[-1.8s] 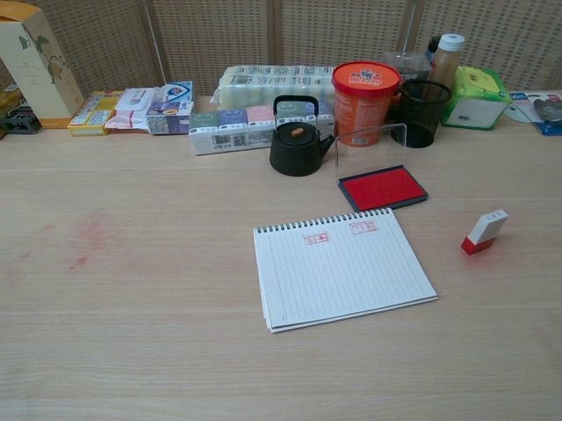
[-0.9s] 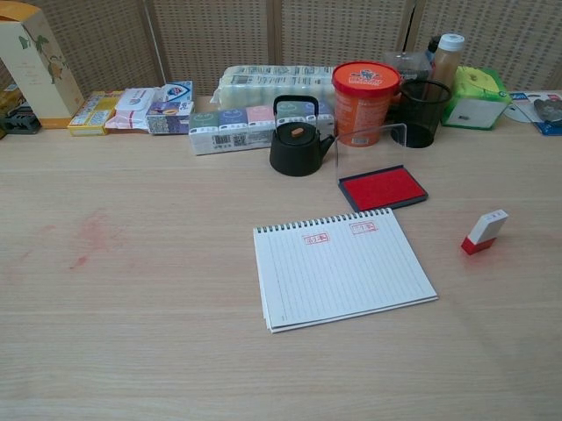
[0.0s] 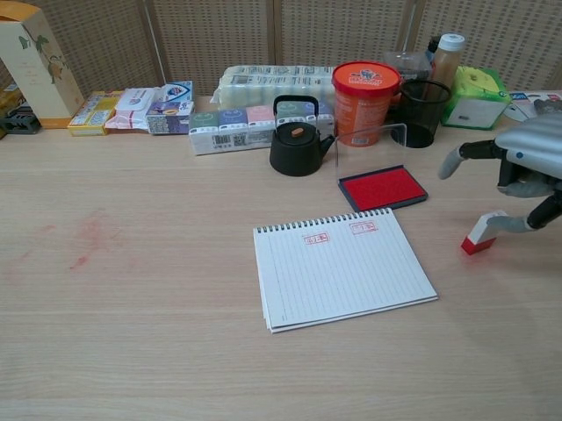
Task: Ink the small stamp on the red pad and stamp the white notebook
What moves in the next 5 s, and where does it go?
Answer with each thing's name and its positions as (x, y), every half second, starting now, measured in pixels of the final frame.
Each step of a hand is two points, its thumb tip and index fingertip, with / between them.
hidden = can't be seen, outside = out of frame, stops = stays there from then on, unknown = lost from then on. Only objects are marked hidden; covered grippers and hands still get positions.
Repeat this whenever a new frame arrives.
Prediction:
small white and red stamp: (484, 232) (484, 232) (484, 232) (484, 232) (484, 232) (471, 222) (432, 190) (371, 160) (364, 171) (368, 177) (360, 166)
grey robot hand: (488, 222)/(443, 176) (499, 224)/(460, 191) (500, 230)/(469, 203) (498, 230)/(477, 213) (494, 229)/(480, 218) (480, 218)/(470, 210) (442, 184)/(430, 177) (378, 156)/(364, 146) (369, 168)/(356, 156) (371, 174)/(360, 163) (363, 162)/(352, 152)

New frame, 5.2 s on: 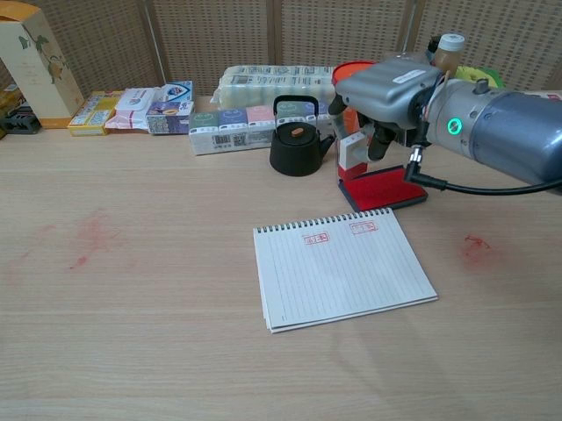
small white and red stamp: (353, 156) (388, 161) (388, 201) (387, 223) (387, 231) (387, 233) (387, 233) (387, 232) (381, 217) (335, 215) (312, 229)
grey robot hand: (357, 153)/(345, 142) (391, 159)/(378, 146) (391, 199)/(378, 186) (390, 221)/(378, 209) (392, 229)/(381, 216) (393, 233)/(382, 220) (393, 234)/(383, 221) (393, 234)/(382, 221) (387, 218)/(374, 204) (342, 214)/(328, 199) (317, 227)/(305, 213)

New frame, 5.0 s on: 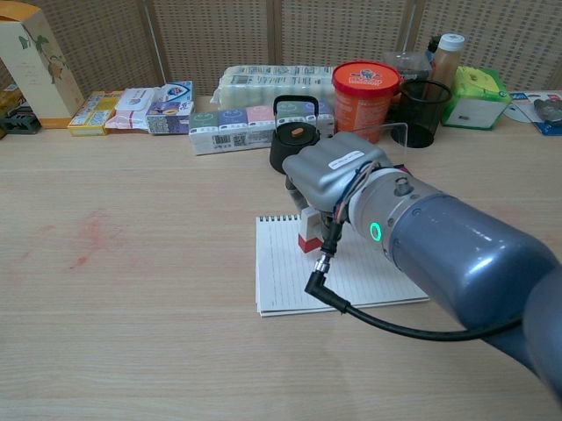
small white and red stamp: (312, 229) (315, 238) (317, 245) (315, 243) (315, 243) (308, 218) (396, 142) (465, 169) (484, 198) (490, 214) (486, 218)
grey robot hand: (317, 227)/(305, 213) (321, 236)/(309, 222) (322, 244)/(311, 231) (321, 243)/(310, 231) (321, 244)/(311, 231) (315, 216)/(302, 201) (403, 142)/(387, 126) (470, 170)/(458, 155) (490, 197)/(480, 184) (498, 212)/(488, 201) (497, 218)/(486, 203)

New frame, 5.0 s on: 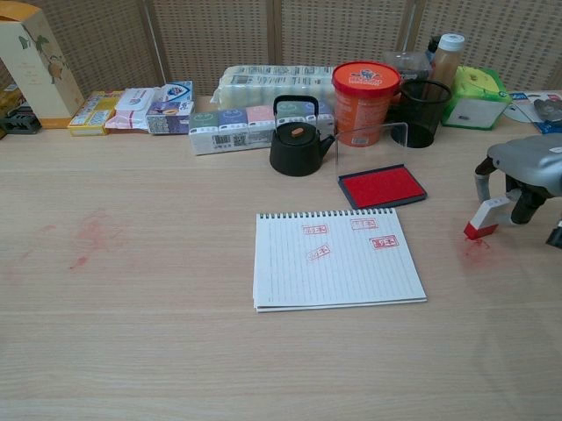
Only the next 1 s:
grey robot hand: (497, 218)/(486, 203) (485, 203)/(471, 187) outside

